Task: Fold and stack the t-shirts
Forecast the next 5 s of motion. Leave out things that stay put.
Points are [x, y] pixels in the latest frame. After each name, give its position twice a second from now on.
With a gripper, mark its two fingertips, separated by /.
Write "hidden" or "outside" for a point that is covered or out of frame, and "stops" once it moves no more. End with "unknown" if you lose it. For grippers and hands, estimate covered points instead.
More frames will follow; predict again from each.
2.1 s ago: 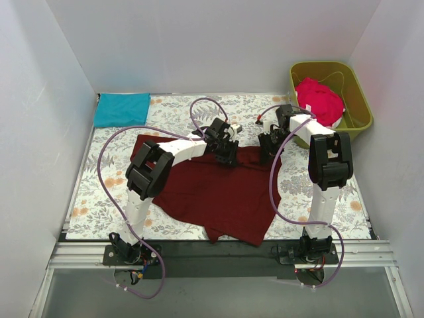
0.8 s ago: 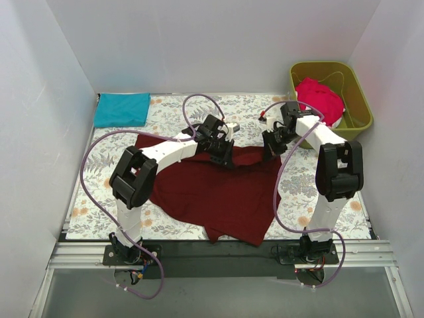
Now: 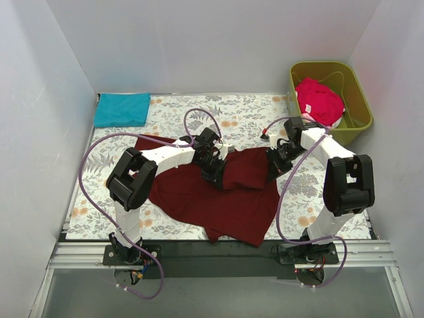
dark red t-shirt: [213, 187] [213, 187] [213, 184] [212, 166] [209, 163] [209, 163] [209, 163] [209, 163] [209, 163] [209, 163] [205, 164]
robot's left gripper: [221, 189]/[222, 189] [215, 178]/[221, 182] [167, 158]/[175, 157] [156, 147]/[164, 145] [147, 143]/[156, 141] [146, 158]/[156, 159] [147, 166]/[156, 168] [146, 164]/[156, 167] [146, 164]/[151, 165] [141, 178]/[142, 178] [128, 196]/[129, 197]
robot's right gripper: [268, 181]/[268, 180] [260, 168]/[262, 167] [265, 158]/[267, 156] [267, 136]/[269, 135] [263, 128]/[269, 124] [266, 163]/[270, 161] [267, 174]/[270, 172] [267, 174]/[271, 172] [268, 175]/[271, 172] [268, 175]/[272, 172] [270, 177]/[274, 174]

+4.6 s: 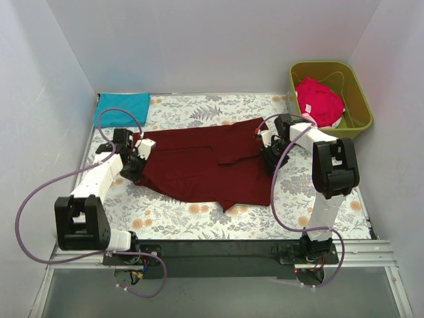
dark red t-shirt: [209, 163] [204, 165] [202, 166] [202, 166] [202, 166] [202, 166] [202, 165] [202, 164] [203, 161] [204, 155] [205, 152]
robot's left gripper: [138, 181]/[139, 182] [127, 196]/[130, 198] [131, 195]/[142, 203] [133, 201]/[144, 206] [129, 203]/[140, 206] [127, 206]/[135, 212] [125, 210]/[126, 212] [122, 202]/[123, 203] [121, 187]/[122, 188] [121, 165]/[122, 165] [127, 157]/[128, 157]
robot's right gripper: [268, 175]/[272, 173] [272, 177]/[275, 174] [277, 193]/[282, 188] [269, 205]/[272, 198] [266, 202]/[266, 202] [266, 199]/[266, 199] [268, 196]/[268, 196] [270, 191]/[270, 191] [273, 170]/[273, 170] [268, 150]/[268, 150] [267, 145]/[267, 145]

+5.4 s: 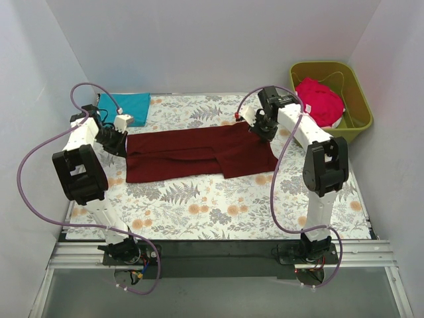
dark red t-shirt: [205, 152] [205, 152] [205, 152] [205, 152] [205, 152] [207, 156] [211, 165] stops
robot's left gripper: [126, 156]/[127, 156] [124, 156]/[125, 156] [125, 157]/[126, 158] [122, 156]/[133, 159] [134, 173]/[145, 174] [137, 186]/[141, 187] [146, 172]/[153, 177] [216, 191]/[223, 199] [222, 201]/[233, 206] [227, 200]/[236, 203] [234, 197]/[240, 198]
robot's right gripper: [264, 141]/[264, 141] [263, 140]/[263, 140] [262, 142]/[262, 142] [272, 148]/[276, 143] [271, 162]/[274, 160] [277, 174]/[277, 174] [283, 177]/[286, 175] [278, 187]/[282, 186] [275, 191]/[279, 190] [275, 190]/[277, 189] [275, 187]/[275, 187]

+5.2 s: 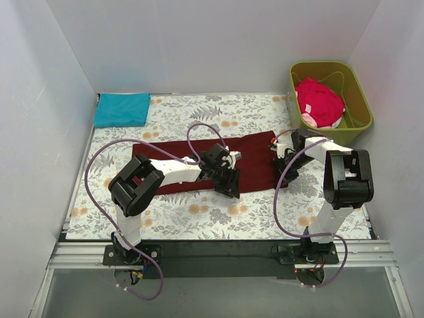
dark red t-shirt: [211, 165] [211, 165] [211, 165] [211, 164] [211, 164] [211, 164] [211, 164] [211, 164] [211, 164] [209, 158] [208, 156]
robot's left gripper: [232, 195]/[238, 197] [231, 191]/[238, 192] [233, 191]/[234, 191] [232, 178]/[233, 178] [227, 158]/[228, 158] [222, 159]/[223, 159] [217, 168]/[222, 168] [212, 160]/[218, 161] [223, 173]/[226, 173] [205, 157]/[213, 159] [178, 174]/[183, 182]
robot's right gripper: [275, 187]/[275, 187] [274, 187]/[274, 187] [273, 183]/[273, 183] [269, 161]/[269, 161] [265, 150]/[265, 150] [263, 156]/[263, 156] [262, 171]/[265, 170] [262, 163]/[263, 163] [263, 166]/[263, 166] [259, 134]/[260, 133] [257, 114]/[267, 107]

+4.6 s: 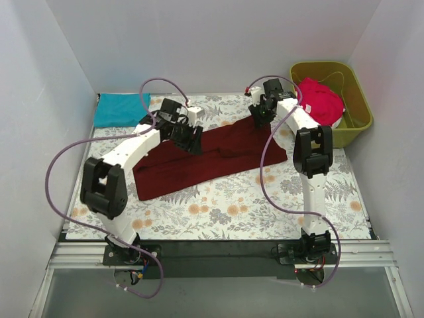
dark red t-shirt: [208, 156] [208, 156] [215, 171] [219, 180] [217, 177] [212, 171] [210, 168] [210, 168] [211, 165] [216, 156] [217, 156]
robot's left gripper: [194, 150]/[202, 154] [175, 177]/[179, 185] [188, 194]/[190, 202] [234, 196]/[237, 203] [204, 163]/[210, 167] [188, 159]/[196, 160] [191, 157]/[198, 156] [193, 168]/[199, 166] [197, 156]/[203, 154] [199, 146]/[209, 143] [181, 97]/[199, 110]
robot's right gripper: [256, 127]/[260, 125] [258, 117]/[269, 109] [273, 141]/[282, 138] [274, 147]/[276, 146] [267, 153]/[268, 153] [237, 126]/[238, 126] [243, 110]/[247, 106] [232, 136]/[234, 134] [235, 137]/[236, 136] [235, 130]/[243, 124] [249, 94]/[266, 72]

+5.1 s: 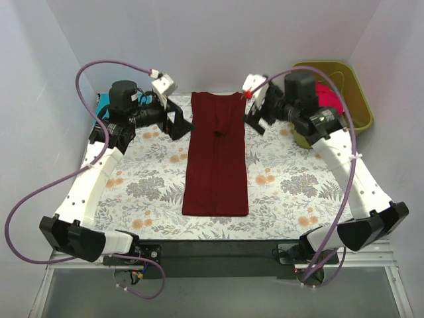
dark red t-shirt: [217, 156] [217, 156] [217, 156] [217, 156] [217, 156] [215, 160] [215, 150] [216, 144] [216, 139] stops
robot's left gripper: [181, 110]/[196, 128] [182, 212]/[181, 227] [186, 212]/[185, 226] [186, 207]/[185, 220] [185, 210]/[185, 214] [185, 214]/[185, 216] [190, 190]/[190, 191] [192, 162]/[192, 163] [192, 147]/[192, 148] [191, 144]/[191, 145] [186, 131]/[191, 140]
robot's right gripper: [245, 121]/[257, 98] [253, 206]/[251, 197] [246, 218]/[243, 210] [242, 215]/[241, 212] [241, 212]/[241, 212] [247, 215]/[247, 215] [245, 185]/[245, 185] [245, 157]/[245, 157] [240, 142]/[240, 142] [241, 140]/[241, 140] [240, 129]/[242, 119]

